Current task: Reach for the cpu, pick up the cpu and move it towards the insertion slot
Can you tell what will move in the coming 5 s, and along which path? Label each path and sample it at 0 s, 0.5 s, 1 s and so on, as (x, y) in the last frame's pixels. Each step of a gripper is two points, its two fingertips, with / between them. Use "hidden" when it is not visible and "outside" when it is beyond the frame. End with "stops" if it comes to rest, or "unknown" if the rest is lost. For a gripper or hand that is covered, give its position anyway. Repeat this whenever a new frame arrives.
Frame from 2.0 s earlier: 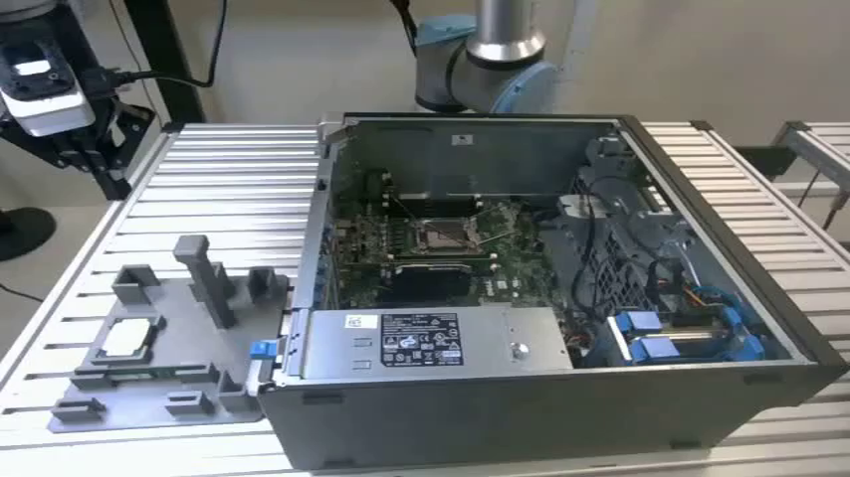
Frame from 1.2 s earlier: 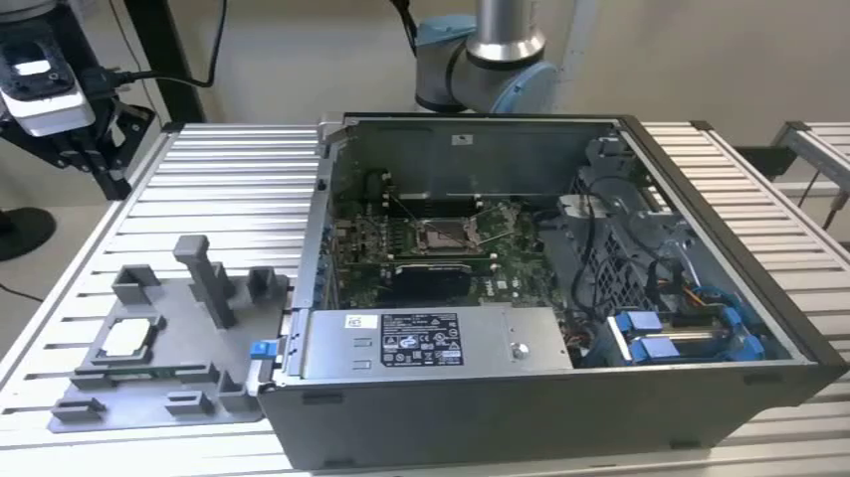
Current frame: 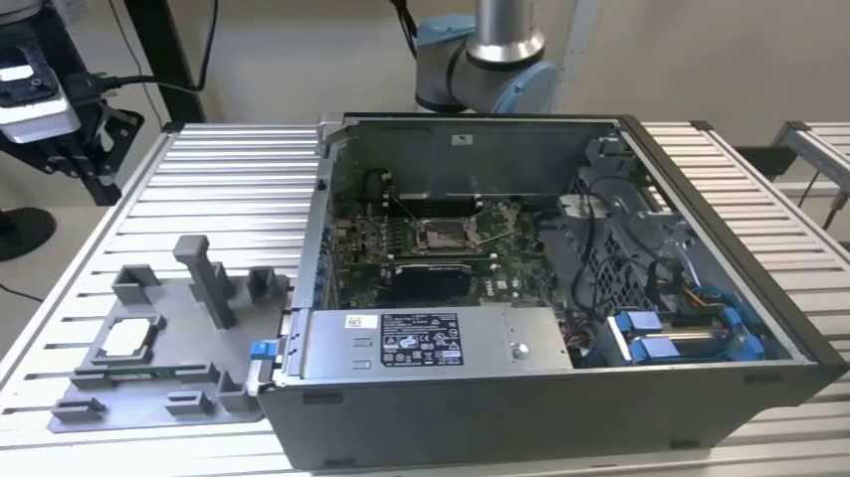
gripper: (109, 199)/(109, 199) (98, 213)/(98, 213) (87, 223)/(87, 223) (81, 227)/(81, 227) (80, 227)/(80, 227) (80, 227)/(80, 227) (79, 227)/(79, 227) (79, 227)/(79, 227) (79, 227)/(79, 227) (121, 216)/(21, 219) (121, 217)/(21, 219)

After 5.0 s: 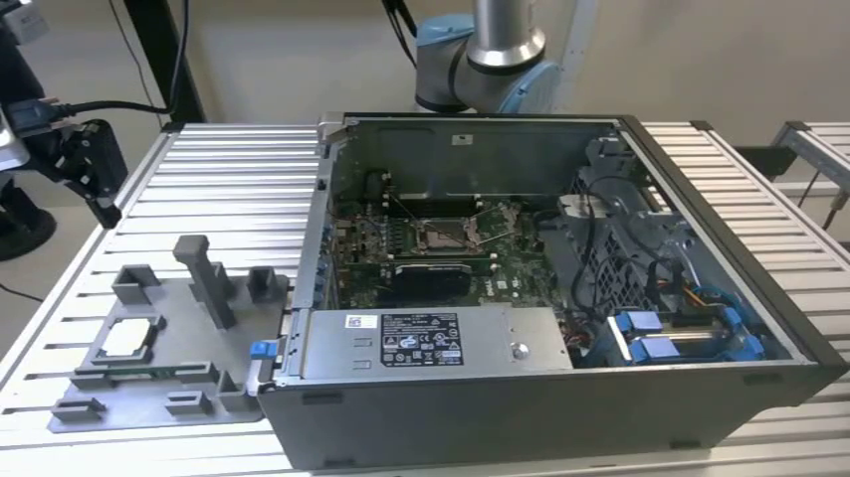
gripper: (121, 217)/(21, 219) (122, 219)/(23, 222) (124, 223)/(26, 226) (126, 227)/(29, 230) (128, 230)/(32, 233) (130, 232)/(35, 235) (132, 235)/(37, 238) (134, 238)/(39, 241) (135, 241)/(42, 244) stops

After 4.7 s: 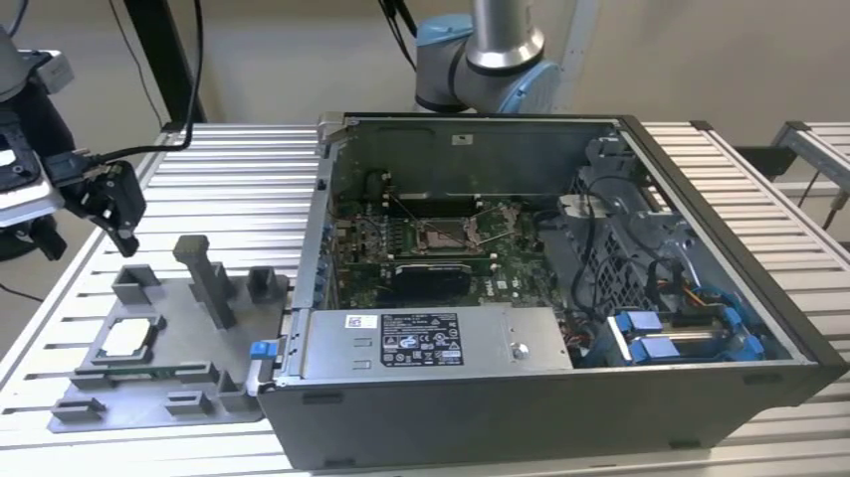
gripper: (137, 245)/(45, 248) (139, 247)/(47, 250) (140, 250)/(49, 253) (143, 255)/(53, 259) (144, 261)/(55, 265) (143, 267)/(56, 270) (144, 271)/(58, 274) (146, 274)/(60, 277) (147, 276)/(61, 280) stops

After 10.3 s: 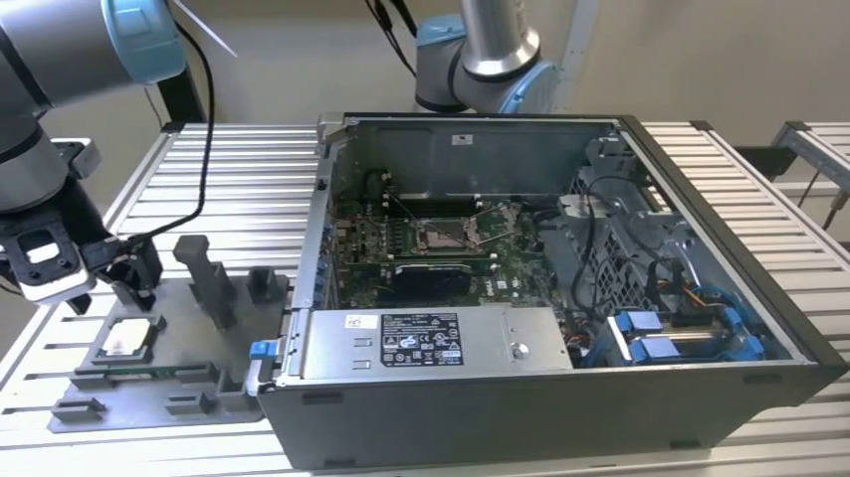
gripper: (152, 298)/(70, 302) (152, 302)/(70, 305) (151, 304)/(70, 307) (151, 305)/(69, 309) (150, 306)/(69, 310) (149, 307)/(69, 311) (150, 307)/(69, 311) (150, 308)/(70, 312) (151, 310)/(71, 314) (151, 314)/(71, 318) (152, 319)/(72, 322)

